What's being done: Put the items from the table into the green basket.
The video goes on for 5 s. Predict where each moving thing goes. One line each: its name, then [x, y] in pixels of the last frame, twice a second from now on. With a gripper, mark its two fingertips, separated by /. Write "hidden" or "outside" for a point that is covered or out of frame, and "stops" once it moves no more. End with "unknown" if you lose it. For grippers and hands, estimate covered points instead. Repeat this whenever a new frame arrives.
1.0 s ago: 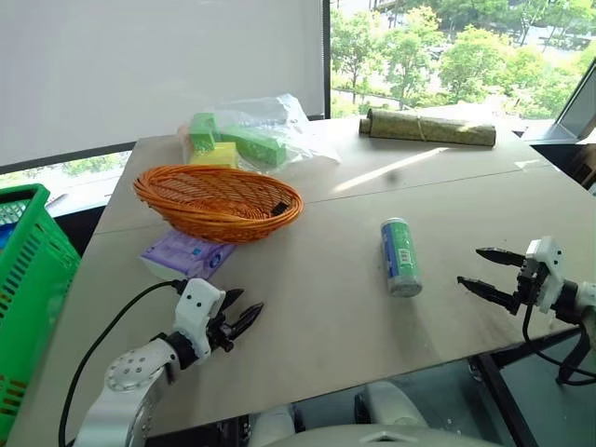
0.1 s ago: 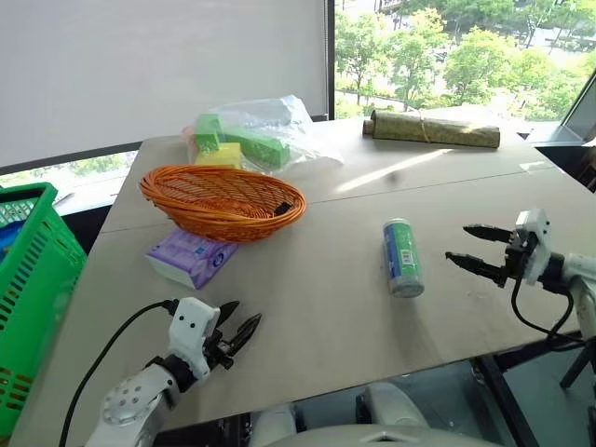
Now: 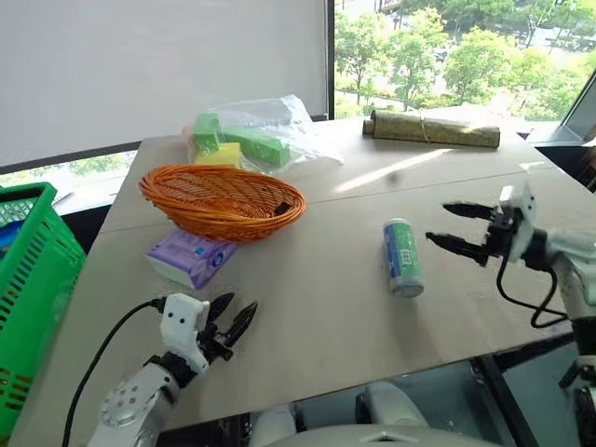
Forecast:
orange wicker basket: [223, 202] [251, 194] [262, 186] [277, 173] [455, 148] [491, 159] [492, 166] [489, 165] [490, 165] [503, 170] [505, 169]
purple tissue pack: [193, 255] [219, 243] [227, 236] [234, 231] [215, 236] [207, 240] [214, 237] [213, 240] [63, 116] hidden hidden
green and blue canister: [403, 258] [424, 265] [431, 269] [437, 271] [425, 265] [417, 262] [423, 264] [421, 263] [421, 264] [429, 267] [432, 269]
left gripper: [235, 292]/[258, 301] [215, 277]/[244, 283] [211, 261]/[252, 273] [211, 242]/[262, 258] [284, 220]/[325, 252] [248, 213]/[286, 239] [203, 233]/[252, 249] [194, 233]/[238, 244] [37, 128]/[96, 136] [6, 169]/[24, 172] [84, 177]/[143, 181]
right gripper: [426, 234]/[441, 205] [303, 216]/[311, 172] [296, 215]/[303, 186] [296, 208]/[302, 191] [432, 177]/[436, 160] [435, 173]/[455, 140] [379, 242]/[386, 202] [380, 231]/[391, 191] [343, 203]/[347, 156] [340, 195]/[340, 146] [375, 226]/[391, 190]

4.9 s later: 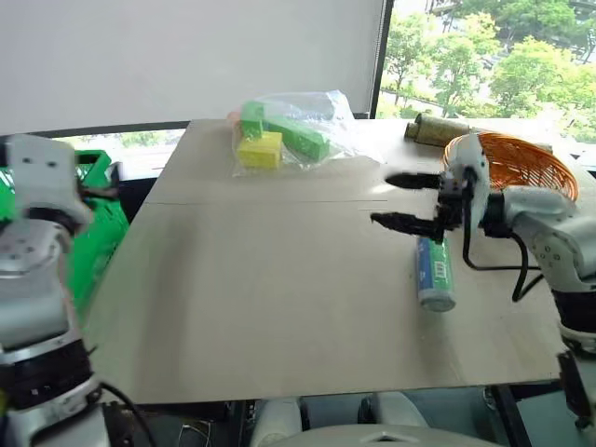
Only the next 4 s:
orange wicker basket: [509, 170] [493, 168] [482, 166] [480, 164] [480, 163] [481, 164] [485, 164] [489, 165] [492, 165]
green and blue canister: [435, 270] [424, 265] [411, 257] [386, 219] [348, 193] [316, 184] hidden hidden hidden
left gripper: [51, 166]/[117, 163] [175, 208]/[215, 229] [263, 236]/[286, 273] [276, 219]/[302, 246] [295, 196]/[322, 209] [301, 176]/[326, 178] [188, 185]/[209, 183] [75, 194]/[92, 189] [0, 197]/[11, 187]
right gripper: [371, 217]/[385, 179] [386, 250]/[410, 220] [394, 272]/[421, 248] [374, 244]/[404, 224] [341, 230]/[374, 208] [315, 229]/[347, 200] [329, 225]/[347, 185] [343, 220]/[347, 170] [353, 217]/[347, 160]

